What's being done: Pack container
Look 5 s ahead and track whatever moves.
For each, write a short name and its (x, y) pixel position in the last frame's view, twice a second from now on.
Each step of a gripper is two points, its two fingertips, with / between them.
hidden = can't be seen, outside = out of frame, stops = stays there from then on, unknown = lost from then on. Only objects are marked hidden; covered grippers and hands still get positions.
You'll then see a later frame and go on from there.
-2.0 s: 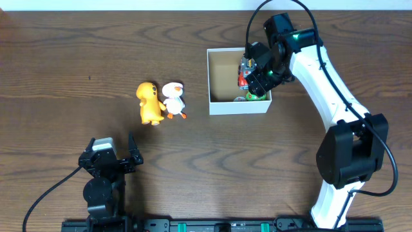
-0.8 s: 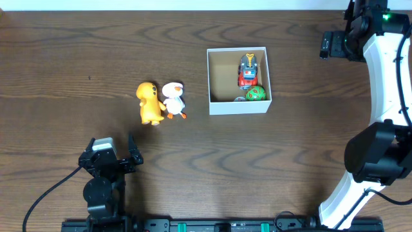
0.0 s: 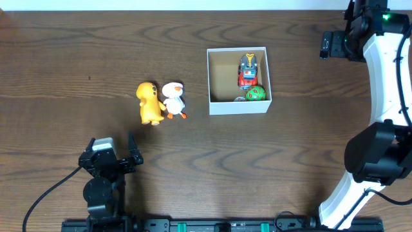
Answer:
yellow rubber figure: (150, 103) (150, 103) (150, 103) (150, 103) (150, 103) (150, 102) (150, 102) (148, 88) (166, 44) (190, 29) (190, 23)
robot's left gripper: (95, 140)/(129, 134) (93, 141)/(125, 131) (63, 93)/(99, 77) (100, 66)/(130, 53) (112, 80)/(138, 69) (132, 97)/(158, 91) (139, 99)/(148, 96) (142, 84)/(142, 83) (154, 17)/(155, 16) (184, 22)/(185, 22) (209, 33)/(209, 33)

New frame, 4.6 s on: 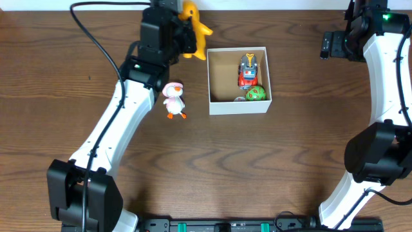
yellow rubber figure: (194, 30) (189, 21) (184, 11) (181, 3) (190, 16) (204, 44) (214, 52) (221, 49) (225, 61) (223, 72) (223, 77)
robot's left gripper: (189, 24)/(190, 24) (211, 35)/(212, 35) (206, 17)/(207, 17) outside (184, 2)/(184, 2) (203, 36)/(203, 36) (214, 41)/(214, 41) (220, 43)/(221, 44) (225, 53)/(226, 53) (221, 64)/(222, 64) (221, 66)/(228, 67)

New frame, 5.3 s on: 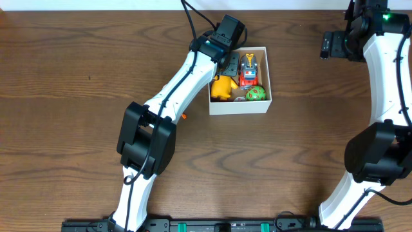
white duck with pink hat: (174, 100) (174, 100) (174, 100) (174, 100) (174, 99) (175, 98) (182, 43) (214, 37) (224, 62) (230, 69) (233, 76)
robot's left gripper: (216, 64)/(228, 65) (186, 52)/(204, 54) (131, 81)/(162, 76) (145, 101)/(174, 100) (160, 104)/(183, 104) (173, 101)/(175, 101) (180, 41)/(181, 41) (217, 42)/(217, 42) (226, 69)/(227, 69) (226, 77)/(227, 77) (223, 81)/(239, 84)

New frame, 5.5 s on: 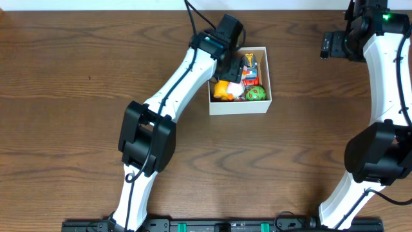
yellow rubber figure: (225, 79) (225, 79) (225, 79) (225, 79) (225, 80) (226, 80) (226, 81) (220, 79) (215, 78) stops
white duck with pink hat: (237, 82) (237, 82) (237, 83) (237, 84) (237, 84) (238, 86) (238, 86) (232, 85) (227, 83) stops
white cardboard box: (239, 81) (239, 81) (239, 81) (239, 81) (239, 81) (239, 81) (239, 81) (234, 79) (229, 78) stops
red and grey toy truck: (250, 70) (250, 70) (250, 70) (250, 70) (250, 70) (252, 70) (252, 70) (247, 69) (243, 68) stops
green ball with red marks: (256, 93) (256, 93) (256, 93) (256, 93) (256, 93) (256, 93) (256, 93) (250, 92) (245, 91) stops
robot's left gripper: (214, 70)/(235, 74) (225, 69)/(226, 69) (225, 69)/(226, 69) (233, 68)/(233, 68) (234, 69)/(234, 69) (236, 76)/(236, 76) (236, 82)/(237, 83) (231, 86)/(232, 86) (219, 69)/(219, 69) (201, 43)/(220, 45) (133, 44)/(160, 35)

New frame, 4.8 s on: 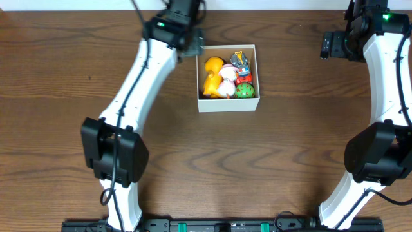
robot's left gripper: (163, 44)/(191, 43) (101, 50)/(130, 36) (93, 51)/(122, 36) (93, 51)/(122, 36) (93, 51)/(122, 36) (65, 54)/(100, 32) (22, 111)/(63, 79) (67, 118)/(94, 95) (82, 131)/(105, 113) (86, 138)/(109, 122) (94, 141)/(117, 125)

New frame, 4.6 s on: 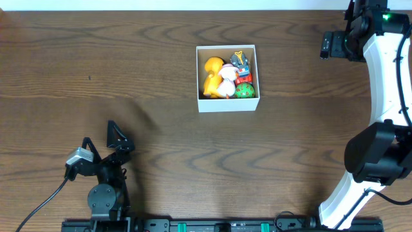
robot's left gripper: (88, 139)/(110, 123) (96, 140)/(120, 125) (98, 139)/(126, 126) stops
robot's right gripper: (326, 51)/(362, 55) (326, 51)/(362, 55) (326, 51)/(362, 55) (326, 51)/(362, 55) (326, 51)/(362, 55) (326, 51)/(362, 55) (337, 19)/(377, 25) (367, 38)/outside (366, 93)/outside (336, 111)/(378, 121) (317, 121)/(356, 125)

